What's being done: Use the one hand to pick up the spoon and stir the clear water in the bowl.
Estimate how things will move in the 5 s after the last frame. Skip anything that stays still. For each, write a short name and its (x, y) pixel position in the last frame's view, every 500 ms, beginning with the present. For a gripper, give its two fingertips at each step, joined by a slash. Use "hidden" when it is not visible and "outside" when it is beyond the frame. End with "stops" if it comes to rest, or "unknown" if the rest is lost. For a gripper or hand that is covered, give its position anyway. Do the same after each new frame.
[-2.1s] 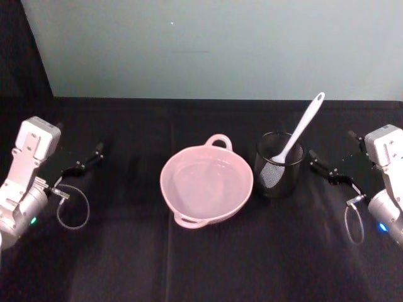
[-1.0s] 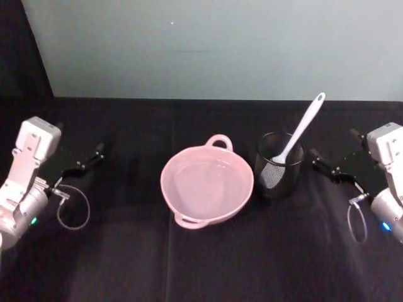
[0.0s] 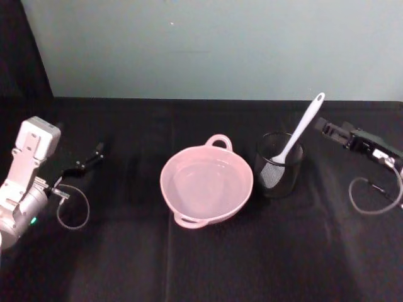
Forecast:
white silicone spoon: (292, 142) (292, 142) (292, 142) (293, 141) (293, 140) (293, 139) (297, 97) (292, 72) (255, 112) (218, 152) (201, 153)
robot's right gripper: (317, 124)/(343, 127) (300, 114)/(324, 120) (293, 111)/(317, 115) (296, 111)/(315, 114) (302, 113)/(310, 114) (306, 111)/(310, 112) (317, 70)/(321, 69) (289, 35)/(294, 31) (220, 96)/(223, 92) (216, 136)/(219, 132) (186, 137)/(189, 133)

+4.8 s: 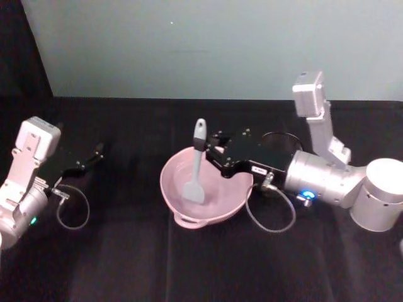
white silicone spoon: (196, 164) (209, 137) (222, 138) (213, 161) (187, 145) (215, 122) (225, 146) (199, 158) (202, 137) (225, 134) (208, 154)
robot's right gripper: (197, 143)/(200, 139) (193, 115)/(196, 111) (221, 109)/(225, 105) (210, 138)/(213, 134) (184, 123)/(188, 120) (212, 97)/(216, 95) (228, 118)/(232, 115) (195, 140)/(199, 136) (197, 112)/(201, 109) (226, 107)/(230, 104) (207, 135)/(211, 131)

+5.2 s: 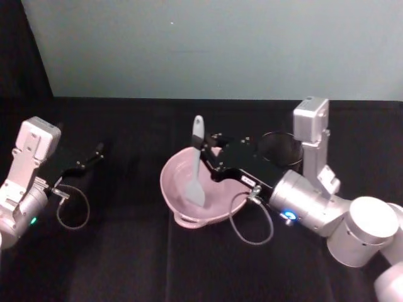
white silicone spoon: (196, 164) (207, 160) (218, 157) (221, 150) (212, 138) (224, 135) (217, 155) (194, 154) (205, 135) (222, 142) (217, 154)
robot's right gripper: (192, 141)/(196, 137) (192, 116)/(196, 112) (224, 113)/(229, 110) (207, 142)/(211, 139) (193, 122)/(197, 119) (228, 106)/(232, 104) (219, 136)/(223, 133) (184, 131)/(188, 128) (201, 108)/(205, 105) (230, 116)/(234, 113) (209, 141)/(213, 138)

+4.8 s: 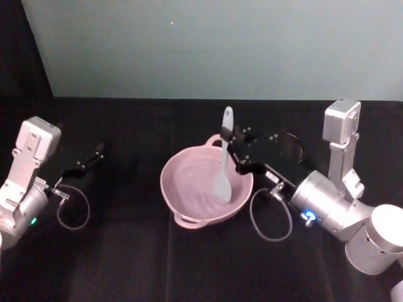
white silicone spoon: (225, 157) (206, 151) (207, 140) (230, 133) (244, 140) (254, 133) (273, 103) (293, 111) (301, 121) (295, 133) (293, 138)
robot's right gripper: (222, 133)/(226, 130) (188, 139)/(192, 135) (201, 111)/(206, 108) (226, 109)/(230, 106) (242, 120)/(246, 117) (255, 110)/(259, 107) (292, 64)/(296, 62) (325, 69)/(328, 68) (314, 95)/(317, 95) (308, 104)/(311, 104) (304, 110)/(308, 110)

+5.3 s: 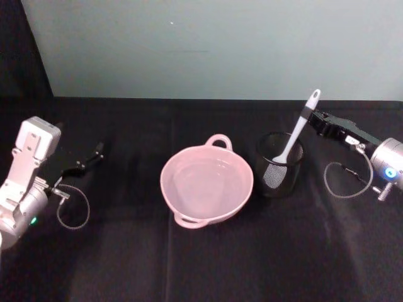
robot's right gripper: (304, 112)/(307, 112) (300, 114)/(303, 114) (301, 116)/(304, 116) (297, 115)/(305, 116) (291, 114)/(310, 115) (291, 118)/(317, 114) (307, 121)/(341, 107) (358, 116)/(400, 104) (368, 122)/outside stops

